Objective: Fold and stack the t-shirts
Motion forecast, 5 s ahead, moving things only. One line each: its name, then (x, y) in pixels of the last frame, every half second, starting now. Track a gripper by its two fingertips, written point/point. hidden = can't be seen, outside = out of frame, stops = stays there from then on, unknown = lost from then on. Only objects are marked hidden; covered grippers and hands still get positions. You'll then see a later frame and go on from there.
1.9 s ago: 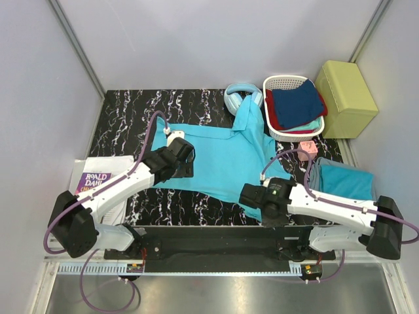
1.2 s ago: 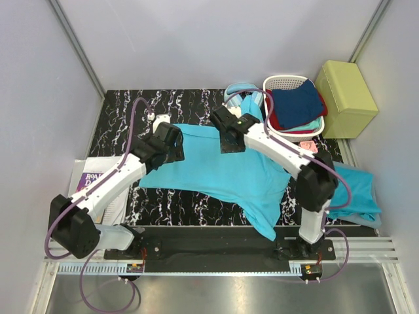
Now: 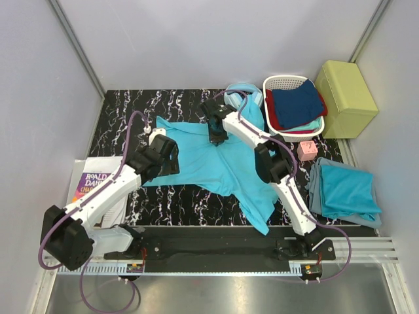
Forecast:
robot's left gripper: (156, 170)/(174, 168) (152, 177)/(170, 174) (155, 186)/(171, 183) (159, 182)/(174, 179) (166, 178)/(166, 178) (167, 165)/(167, 165) (163, 154)/(170, 152) (153, 159)/(165, 155) (154, 173)/(166, 170) (152, 166)/(163, 163) (156, 166)/(162, 165)
robot's right gripper: (217, 145)/(217, 145) (218, 143)/(222, 143) (223, 129)/(232, 130) (229, 135)/(239, 135) (234, 134)/(242, 134) (234, 136)/(242, 136) (235, 140)/(242, 140) (234, 142)/(241, 142) (234, 144)/(242, 144) stops

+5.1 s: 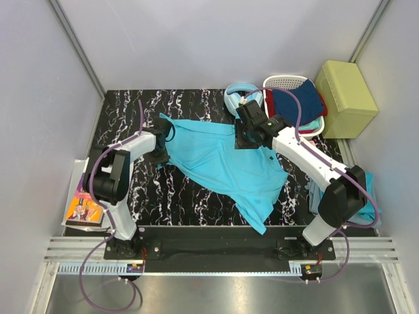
robot's left gripper: (157, 166)/(161, 165) (159, 161)/(159, 161) (161, 137)/(161, 137) (165, 136)/(165, 136) (158, 138)/(170, 135) (161, 154)/(176, 150) (157, 163)/(173, 159) (155, 169)/(170, 165) (154, 171)/(169, 167) (157, 168)/(172, 164) (160, 169)/(176, 166)
robot's right gripper: (236, 147)/(244, 146) (236, 147)/(243, 147) (235, 149)/(242, 148) (235, 149)/(242, 149) (234, 150)/(243, 150) (227, 156)/(232, 156) (220, 157)/(220, 157) (220, 153)/(220, 153) (229, 145)/(230, 146) (211, 152)/(220, 151) (232, 202)/(239, 201)

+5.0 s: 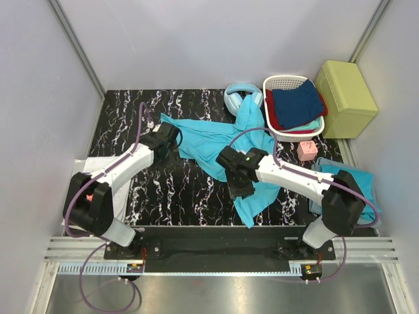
turquoise t-shirt: (236, 155) (236, 155) (236, 155) (236, 155) (236, 155) (233, 153) (226, 148) (223, 151) stops
robot's left gripper: (160, 168)/(175, 165) (160, 171)/(175, 168) (160, 173)/(175, 170) (160, 173)/(175, 170) (160, 173)/(176, 170) (161, 174)/(176, 171) (162, 171)/(177, 168) (164, 153)/(178, 149) (175, 152)/(188, 148) (178, 157)/(191, 154) (183, 141)/(195, 138)
robot's right gripper: (234, 199)/(242, 198) (229, 210)/(236, 208) (229, 204)/(236, 203) (232, 201)/(238, 200) (235, 201)/(235, 201) (234, 166)/(234, 166) (249, 155)/(249, 155) (260, 155)/(260, 155) (263, 159)/(263, 159) (266, 162)/(266, 162) (267, 164)/(267, 164)

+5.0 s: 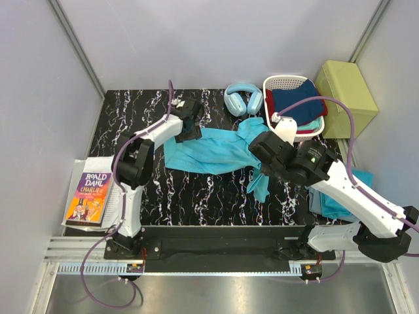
turquoise t-shirt: (223, 153) (223, 154) (223, 154) (223, 154) (223, 154) (222, 155) (223, 145) (220, 128) (215, 120) (215, 144) (212, 156)
robot's left gripper: (183, 141)/(196, 138) (171, 144)/(184, 141) (176, 155)/(186, 153) (181, 145)/(190, 143) (183, 145)/(190, 143) (187, 142)/(188, 142) (179, 125)/(179, 125) (168, 77)/(168, 77) (164, 73)/(164, 73) (122, 100)/(122, 100) (116, 103)/(116, 103)
robot's right gripper: (267, 164)/(267, 164) (264, 167)/(264, 167) (261, 167)/(261, 167) (262, 168)/(262, 168) (261, 168)/(261, 168) (261, 169)/(261, 169) (257, 153)/(257, 153) (257, 83)/(257, 83) (247, 69)/(247, 69) (275, 90)/(275, 90) (290, 82)/(290, 82)

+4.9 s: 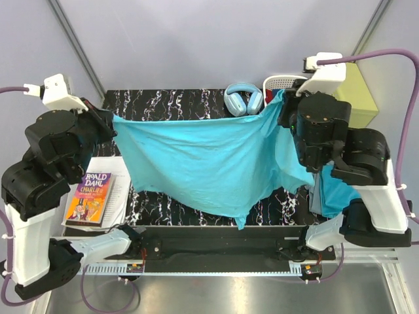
turquoise t-shirt: (213, 160) (209, 139) (209, 115) (207, 131) (209, 133) (212, 116) (213, 97) (211, 127) (207, 146) (200, 162) (201, 172)
robot's left gripper: (112, 111)/(112, 111) (148, 80)/(148, 80) (152, 66)/(152, 66) (135, 76)/(135, 76) (127, 77)/(127, 77) (142, 63)/(142, 63) (144, 54)/(144, 54) (149, 112)/(149, 112) (138, 133)/(138, 133) (140, 172)/(140, 172) (144, 201)/(144, 201)
robot's right gripper: (287, 92)/(287, 92) (280, 67)/(280, 67) (254, 59)/(254, 59) (263, 70)/(263, 70) (276, 53)/(276, 53) (268, 48)/(268, 48) (258, 44)/(258, 44) (258, 104)/(258, 104) (269, 129)/(269, 129) (264, 174)/(264, 174) (268, 204)/(268, 204)

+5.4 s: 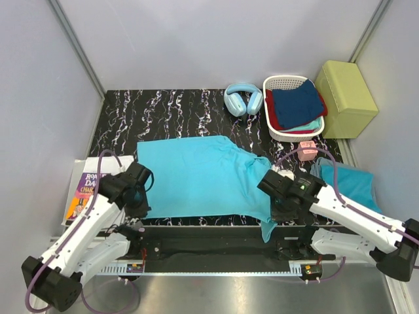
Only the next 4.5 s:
turquoise t-shirt: (203, 179) (205, 178) (207, 175) (207, 173) (207, 173) (207, 173) (207, 173) (207, 173) (207, 168) (207, 156)
robot's left gripper: (145, 215)/(145, 215) (143, 194)/(143, 194) (149, 180)/(149, 180) (141, 181)/(141, 181) (137, 181)/(137, 181) (142, 180)/(142, 180) (143, 176)/(144, 176) (147, 183)/(147, 183) (145, 179)/(145, 179) (139, 126)/(139, 126)
robot's right gripper: (276, 221)/(276, 221) (269, 198)/(269, 198) (268, 183)/(268, 183) (273, 174)/(273, 174) (276, 178)/(276, 178) (272, 176)/(272, 176) (271, 170)/(271, 170) (266, 173)/(266, 173) (268, 170)/(268, 170) (264, 128)/(264, 128)

